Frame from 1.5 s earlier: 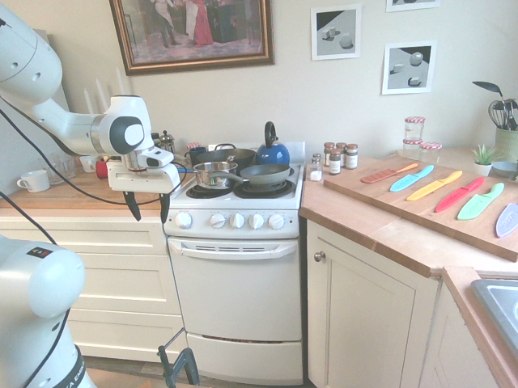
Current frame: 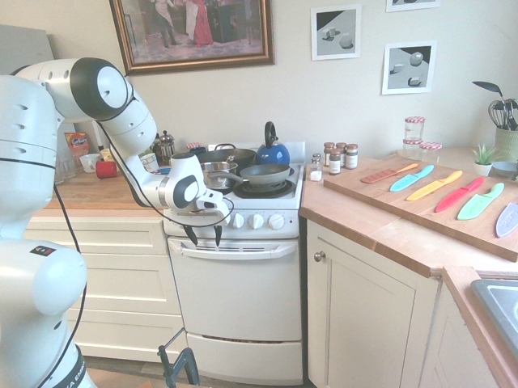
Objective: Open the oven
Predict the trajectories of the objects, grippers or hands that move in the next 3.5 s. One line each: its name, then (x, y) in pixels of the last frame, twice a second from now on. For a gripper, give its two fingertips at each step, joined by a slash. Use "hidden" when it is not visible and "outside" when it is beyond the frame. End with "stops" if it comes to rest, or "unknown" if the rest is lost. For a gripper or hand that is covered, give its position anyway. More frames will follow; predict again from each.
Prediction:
white oven door: (239, 288) (239, 288) (239, 288) (239, 288) (239, 288) (237, 295) (236, 302) (235, 310)
robot gripper: (196, 245)/(218, 246) (204, 262)/(228, 256) (206, 259)/(229, 249) (195, 269)/(217, 257) (187, 265)/(206, 251) (183, 284)/(204, 270) (179, 303)/(202, 289) (175, 322)/(200, 307)

